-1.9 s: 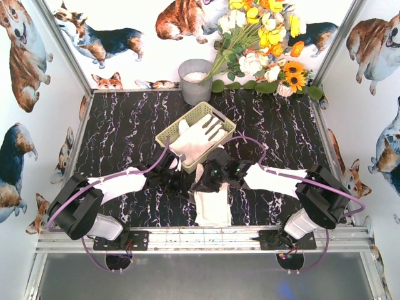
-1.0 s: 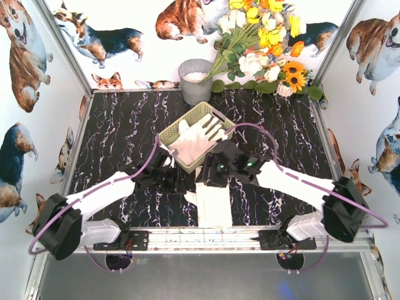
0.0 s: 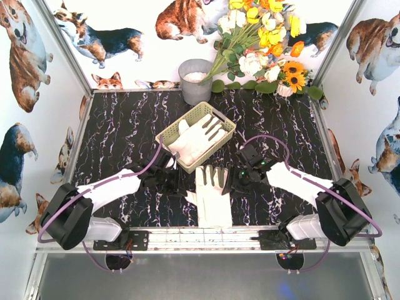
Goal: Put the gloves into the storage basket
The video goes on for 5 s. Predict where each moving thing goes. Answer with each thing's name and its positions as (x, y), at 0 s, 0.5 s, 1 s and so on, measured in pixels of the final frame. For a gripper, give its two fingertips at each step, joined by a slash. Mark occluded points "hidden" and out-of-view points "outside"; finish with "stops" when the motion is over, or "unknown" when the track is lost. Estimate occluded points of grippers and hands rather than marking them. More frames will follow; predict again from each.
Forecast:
white glove with grey finger sides: (196, 139) (196, 139) (196, 139) (197, 138) (198, 137) (199, 136) (200, 135) (201, 132) stops
robot's left gripper: (184, 195)/(187, 195) (186, 196)/(189, 195) (187, 198)/(191, 197) (186, 199)/(194, 198) (191, 198)/(198, 197) (194, 199)/(199, 198) (197, 199)/(202, 198) (201, 198)/(205, 196) (204, 198)/(204, 198) (202, 197)/(202, 197) (204, 186)/(204, 186)
robot's right gripper: (223, 195)/(231, 197) (224, 197)/(228, 198) (228, 197)/(228, 197) (231, 197)/(231, 197) (231, 198)/(231, 198) (230, 198)/(230, 198) (230, 198)/(230, 198) (230, 198)/(230, 198) (230, 198)/(230, 198) (227, 188)/(238, 192) (220, 176)/(231, 182)

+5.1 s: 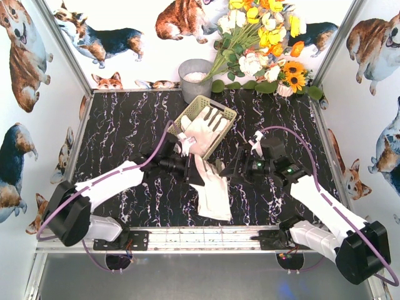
white glove with grey finger sides: (211, 188) (209, 176) (208, 163) (207, 156) (207, 153) (205, 154) (203, 155) (202, 157) (202, 159) (203, 153) (203, 148)
robot's left gripper: (205, 184)/(205, 184) (204, 173)/(204, 173) (203, 159)/(204, 159) (201, 152)/(201, 152) (202, 149)/(202, 149) (198, 147)/(198, 147) (192, 151)/(192, 151) (189, 154)/(189, 154) (190, 156)/(190, 156) (190, 149)/(190, 149) (189, 150)/(189, 150)
robot's right gripper: (219, 175)/(229, 181) (215, 169)/(223, 177) (212, 163)/(216, 173) (210, 154)/(210, 165) (209, 151)/(209, 161) (209, 148)/(207, 157) (209, 149)/(208, 155) (210, 149)/(209, 155) (208, 144)/(207, 150) (208, 147)/(208, 152) (209, 154)/(209, 154)

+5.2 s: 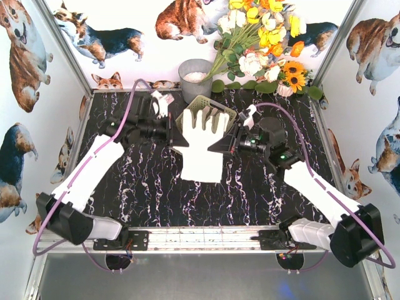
white glove with grey finger sides: (202, 146) (200, 133) (199, 127) (198, 127) (198, 128) (199, 131) (199, 133) (197, 140) (197, 143) stops
pale green perforated basket: (199, 129) (199, 129) (199, 129) (199, 129) (199, 129) (200, 130) (200, 132) (197, 138) (196, 140) stops
white glove with grey finger sides: (202, 131) (202, 131) (202, 131) (202, 131) (202, 131) (202, 132) (202, 134) (199, 141) (199, 144) stops
robot's left gripper: (188, 144)/(188, 144) (189, 127)/(189, 127) (191, 121)/(191, 121) (190, 119)/(190, 119) (189, 121)/(189, 121) (190, 125)/(190, 125) (193, 128)/(193, 128) (186, 115)/(191, 116) (183, 116)/(186, 116) (186, 128)/(187, 128) (183, 135)/(184, 135)
robot's right gripper: (208, 149)/(208, 149) (204, 136)/(205, 137) (204, 132)/(205, 132) (201, 130)/(202, 131) (199, 134)/(200, 134) (200, 138)/(201, 138) (201, 141)/(202, 142) (202, 151)/(203, 151) stops

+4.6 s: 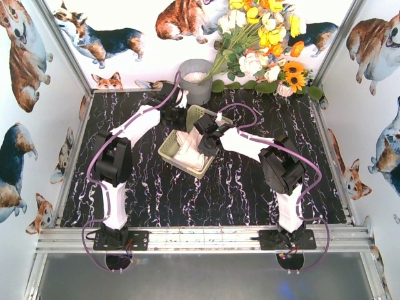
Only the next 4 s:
robot's left gripper: (185, 130)/(186, 130) (183, 137)/(183, 137) (182, 139)/(183, 139) (182, 137)/(184, 138) (168, 110)/(184, 113) (103, 143)/(123, 134) (106, 158)/(126, 153) (118, 145)/(138, 144) (115, 145)/(136, 143)
robot's right gripper: (202, 154)/(203, 154) (201, 153)/(203, 154) (200, 149)/(210, 151) (215, 139)/(228, 142) (241, 122)/(262, 127) (267, 145)/(288, 151) (265, 157)/(285, 160) (259, 153)/(279, 153) (260, 150)/(280, 149)

